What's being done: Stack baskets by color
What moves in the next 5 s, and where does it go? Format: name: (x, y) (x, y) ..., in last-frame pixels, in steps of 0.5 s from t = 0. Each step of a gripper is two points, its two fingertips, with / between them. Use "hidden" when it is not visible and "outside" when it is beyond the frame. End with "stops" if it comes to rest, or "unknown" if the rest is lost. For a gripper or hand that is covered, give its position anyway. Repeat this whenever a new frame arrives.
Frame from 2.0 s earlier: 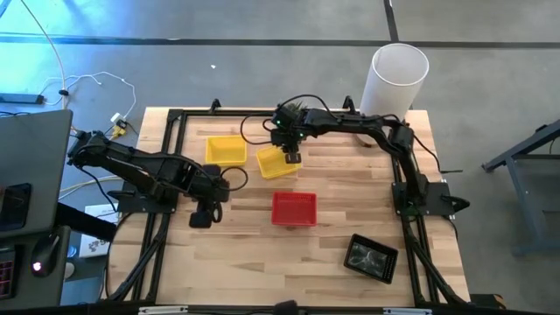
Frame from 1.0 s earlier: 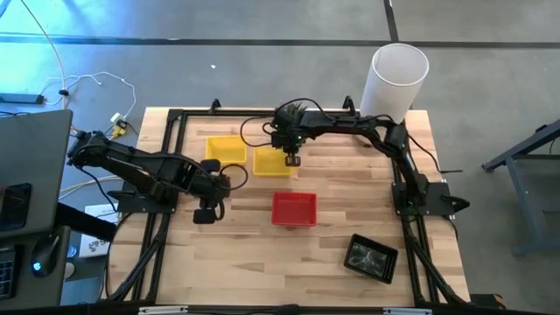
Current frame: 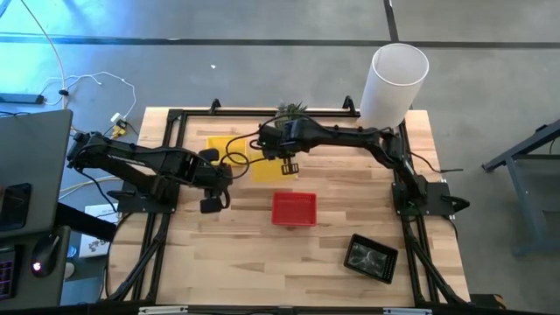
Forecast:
yellow basket: (271, 166) (268, 169) (265, 170) (264, 169) (263, 168) (259, 160) (256, 153) (255, 145) (256, 141) stops
robot's left gripper: (224, 181)/(224, 188) (225, 169)/(226, 175) (237, 165)/(238, 171) (241, 157)/(242, 163) (241, 160)/(242, 167) (231, 160)/(233, 165) (233, 155)/(237, 160) (229, 147)/(233, 152) (227, 137)/(231, 142) (227, 131)/(231, 136) (225, 126)/(230, 131)
robot's right gripper: (282, 149)/(282, 149) (278, 150)/(278, 150) (273, 153)/(273, 153) (274, 155)/(274, 155) (275, 155)/(275, 155) (276, 152)/(276, 152) (273, 149)/(273, 149) (275, 144)/(275, 144) stops

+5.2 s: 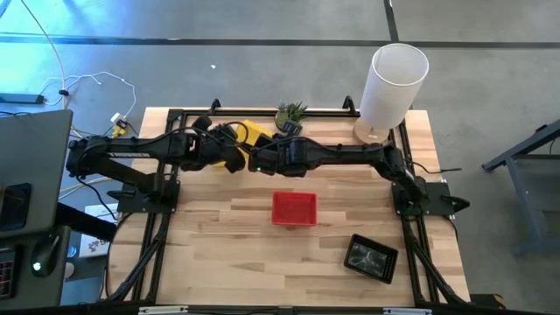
yellow basket: (256, 139) (256, 139) (256, 139) (253, 137) (250, 133) (247, 130) (237, 136) (240, 121) (242, 122) (242, 127) (242, 129)
robot's left gripper: (226, 126)/(231, 130) (221, 123)/(225, 128) (222, 130)/(225, 135) (226, 136)/(228, 142) (231, 148)/(233, 154) (231, 164)/(232, 170) (241, 165)/(242, 172) (233, 156)/(235, 163) (222, 136)/(226, 141) (218, 126)/(223, 131) (215, 117)/(221, 120)
robot's right gripper: (273, 142)/(273, 142) (271, 141)/(271, 141) (270, 142)/(270, 142) (272, 141)/(272, 141) (273, 130)/(273, 130) (274, 120)/(274, 120) (252, 135)/(252, 135) (265, 118)/(265, 118) (267, 116)/(267, 116) (265, 123)/(265, 123) (264, 125)/(264, 125)

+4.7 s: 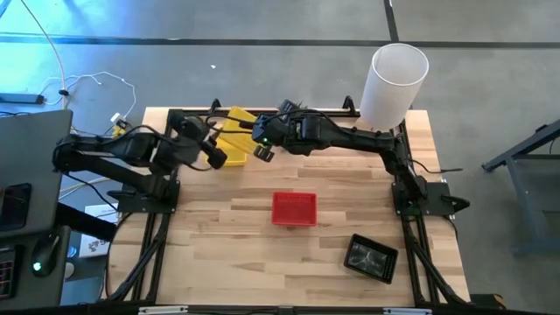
yellow basket: (242, 129) (242, 129) (242, 128) (241, 129) (239, 131) (235, 132) (229, 138) (226, 141) (224, 141) (225, 142) (226, 146)
robot's left gripper: (217, 122)/(222, 127) (218, 117)/(222, 120) (221, 121)/(225, 124) (221, 119)/(225, 123) (224, 120)/(224, 121) (221, 122)/(221, 122) (205, 128)/(205, 128) (204, 136)/(204, 136) (205, 141)/(205, 141) (206, 146)/(206, 146) (207, 148)/(207, 148)
robot's right gripper: (266, 125)/(266, 125) (265, 125)/(265, 125) (266, 123)/(266, 123) (263, 127)/(263, 127) (262, 128)/(262, 128) (262, 130)/(264, 127) (262, 131)/(265, 124) (270, 118)/(273, 112) (284, 114)/(287, 108) stops

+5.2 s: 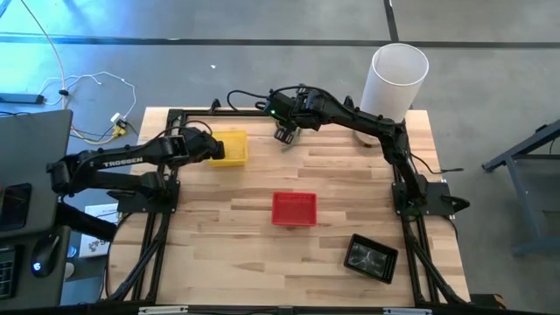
robot's left gripper: (207, 149)/(208, 149) (206, 149)/(209, 149) (210, 143)/(216, 144) (206, 149)/(211, 150) (219, 157)/(223, 161) (219, 167)/(223, 171) (218, 164)/(221, 167) (220, 166)/(224, 170) (223, 172)/(226, 176) stops
robot's right gripper: (287, 116)/(290, 110) (286, 119)/(289, 113) (286, 119)/(289, 113) (288, 120)/(291, 115) (300, 137)/(302, 131) (293, 166)/(294, 160) (292, 188)/(293, 181) (292, 182)/(293, 175) (293, 186)/(293, 179) (321, 192)/(322, 185) (313, 202)/(314, 196)

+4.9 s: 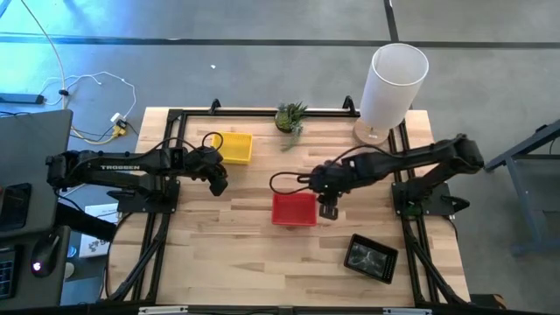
red basket: (294, 208) (294, 208) (294, 207) (295, 206) (295, 196) (293, 182) (293, 168) (294, 157) stops
robot's left gripper: (224, 172)/(227, 176) (226, 180)/(229, 184) (231, 191)/(233, 195) stops
robot's right gripper: (317, 200)/(317, 193) (303, 208)/(303, 202) (291, 215)/(290, 209) (293, 207)/(293, 201) (292, 191)/(293, 185) (287, 177)/(288, 172) (289, 161)/(292, 156) (292, 151)/(295, 147) (291, 151)/(294, 146) (304, 175)/(305, 169) (325, 176)/(325, 170)

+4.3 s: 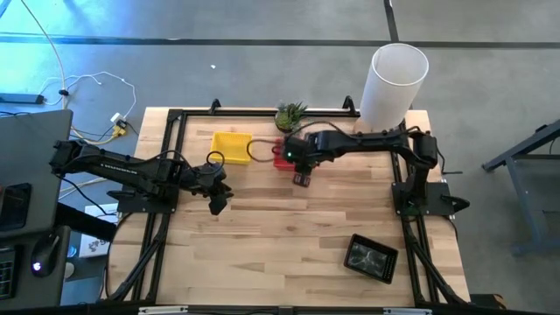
black basket: (371, 258) (371, 258) (371, 258) (371, 258) (371, 258) (371, 258) (371, 258) (372, 247) (368, 230) (359, 211) (355, 195)
robot's right gripper: (298, 166)/(300, 161) (315, 178)/(316, 172) (338, 175)/(339, 168) (366, 192)/(370, 186) (371, 224)/(374, 219) (367, 252)/(371, 247) (377, 263)/(381, 258) (371, 241)/(376, 237) (356, 222)/(362, 219) (348, 201)/(354, 200) (349, 184)/(355, 182)

